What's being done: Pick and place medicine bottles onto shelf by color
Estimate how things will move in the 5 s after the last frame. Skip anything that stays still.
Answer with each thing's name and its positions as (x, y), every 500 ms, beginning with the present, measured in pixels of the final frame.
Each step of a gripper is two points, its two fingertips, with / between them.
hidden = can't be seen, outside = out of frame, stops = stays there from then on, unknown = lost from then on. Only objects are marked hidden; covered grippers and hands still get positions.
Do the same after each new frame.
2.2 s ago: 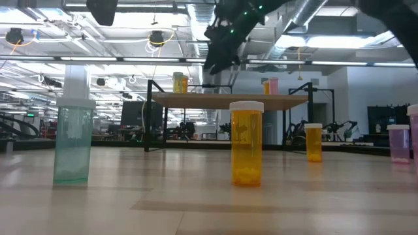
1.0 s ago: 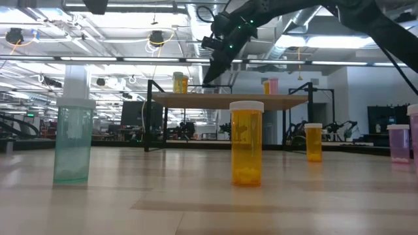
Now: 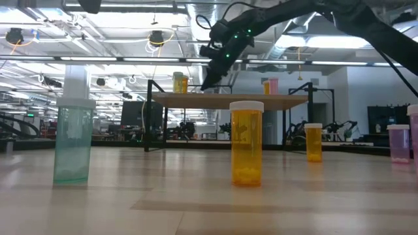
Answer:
robot's right gripper: (201, 89)/(203, 89) (199, 90)/(204, 94) (204, 95)/(207, 99) (216, 98)/(216, 101) (211, 96)/(209, 93) (209, 95)/(206, 92) (207, 94)/(204, 91) (206, 63)/(205, 61) (221, 26)/(219, 30) (227, 41)/(225, 45) (214, 55)/(213, 57)

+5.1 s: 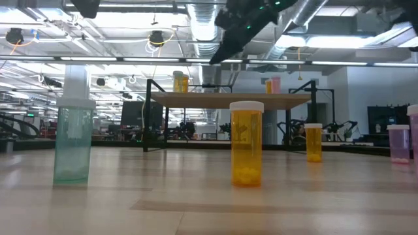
orange medicine bottle: hidden hidden hidden hidden hidden (213, 81) (220, 54) hidden hidden hidden (214, 40)
robot's left gripper: outside outside outside outside outside outside outside outside outside (195, 4)/outside (192, 36)/(195, 6)
robot's right gripper: (211, 61)/(210, 63) (200, 83)/(199, 83) (201, 89)/(199, 90) (202, 98)/(200, 99) (209, 101)/(207, 102) (221, 86)/(220, 89) (229, 44)/(226, 50) outside/(228, 7) (259, 19)/(247, 31) (239, 49)/(232, 56) (228, 45)/(221, 52)

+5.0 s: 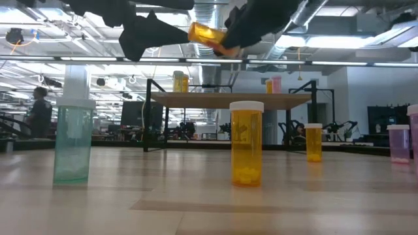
orange medicine bottle: (214, 40) (208, 36) (201, 32) (199, 28) (200, 23) (199, 4) hidden hidden hidden hidden hidden
robot's left gripper: (192, 36)/(195, 6) (192, 37)/(195, 9) (193, 31)/(195, 16) (193, 28)/(194, 20) (194, 25)/(195, 17) outside outside outside outside outside outside
robot's right gripper: (228, 45)/(221, 52) (216, 33)/(210, 41) (213, 31)/(208, 39) (208, 25)/(203, 35) outside/(216, 7) outside outside outside outside outside outside

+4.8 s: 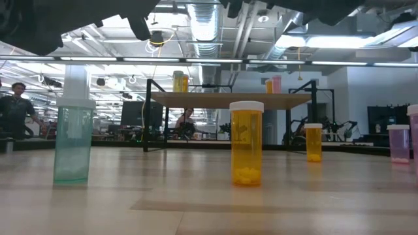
orange medicine bottle: hidden hidden hidden hidden hidden hidden (179, 0) (191, 4) (207, 34) (209, 61) (204, 83)
robot's left gripper: outside outside outside outside outside outside (178, 4)/outside (175, 23)/(180, 6) (157, 48)/(161, 33) (150, 51)/(153, 35) (148, 57)/(151, 42)
robot's right gripper: outside outside outside outside outside outside outside outside (212, 22)/(214, 28) (211, 52)/(214, 56) (203, 74)/(206, 77)

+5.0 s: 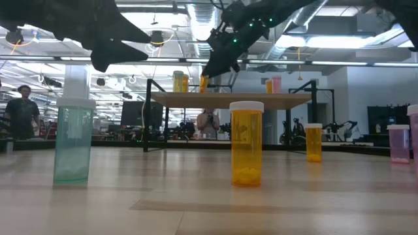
robot's left gripper: (148, 57)/(151, 42) (147, 59)/(149, 44) (147, 59)/(149, 44) (147, 61)/(149, 46) (145, 65)/(146, 51) (143, 62)/(141, 46) (144, 49)/(139, 27) (147, 53)/(135, 25) (143, 52)/(122, 19) (106, 55)/(71, 19) (100, 107)/(58, 87)
robot's right gripper: (203, 74)/(206, 77) (207, 80)/(210, 82) (205, 80)/(210, 83) (209, 70)/(215, 74) (227, 46)/(230, 53) (242, 36)/(242, 44) (249, 4)/(244, 16) outside/(247, 5) outside (273, 13)/(271, 22) (280, 12)/(276, 21)

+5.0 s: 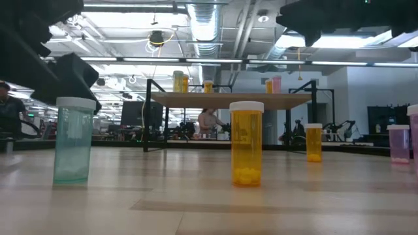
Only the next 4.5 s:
green medicine bottle: (74, 140) (75, 140) (87, 129) (140, 79) (181, 44) (201, 40) (208, 68) (207, 77) (208, 82) (208, 83)
robot's left gripper: (100, 107)/(58, 87) (102, 110)/(73, 97) (97, 107)/(79, 99) (142, 54)/(134, 44) (187, 30)/(188, 26) (197, 30)/(200, 26) (210, 59)/(214, 58) (204, 70)/(209, 69) (207, 75)/(211, 74) (206, 76)/(211, 75)
robot's right gripper: (280, 12)/(276, 21) (278, 12)/(274, 21) (278, 12)/(274, 21) (278, 11)/(274, 21) (278, 11)/(274, 20) (272, 18)/(269, 27) (271, 14)/(268, 24) (271, 15)/(268, 24) (271, 12)/(268, 21) (271, 11)/(268, 20)

